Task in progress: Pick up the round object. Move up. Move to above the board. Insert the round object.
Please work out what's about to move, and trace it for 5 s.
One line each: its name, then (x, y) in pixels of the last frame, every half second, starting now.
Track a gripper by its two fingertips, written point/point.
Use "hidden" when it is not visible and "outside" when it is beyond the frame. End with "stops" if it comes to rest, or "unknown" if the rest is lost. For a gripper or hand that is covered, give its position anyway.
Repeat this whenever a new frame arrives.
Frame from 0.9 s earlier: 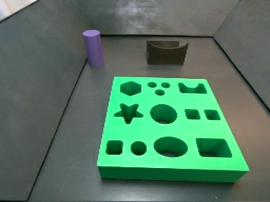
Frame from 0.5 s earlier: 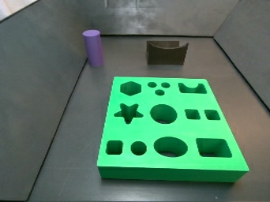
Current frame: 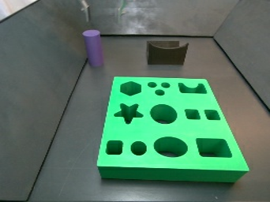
purple cylinder: (94, 48) (94, 48) (94, 48) (91, 48) (90, 48) (91, 47) (91, 44) (90, 33) (93, 14) (96, 3) hidden
gripper: (118, 24)/(91, 22) (114, 33)/(87, 31) (105, 32)/(78, 30) (100, 40)/(73, 38) (96, 44)/(84, 43) (96, 42)/(85, 41) (98, 40)/(86, 40) (97, 26)/(84, 26) (99, 7)/(86, 6) outside outside

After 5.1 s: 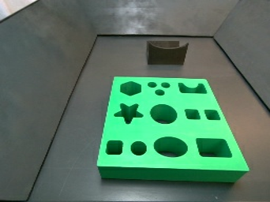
purple cylinder: hidden hidden hidden hidden (143, 13) (154, 39) (162, 66) (165, 79) (167, 88) (167, 96) (167, 104)
gripper: outside outside outside outside outside (169, 28)/(143, 29) (176, 60)/(151, 60) (188, 76)/(164, 77) (183, 82)/(160, 82) (179, 87)/(157, 88) (174, 99)/(153, 99)

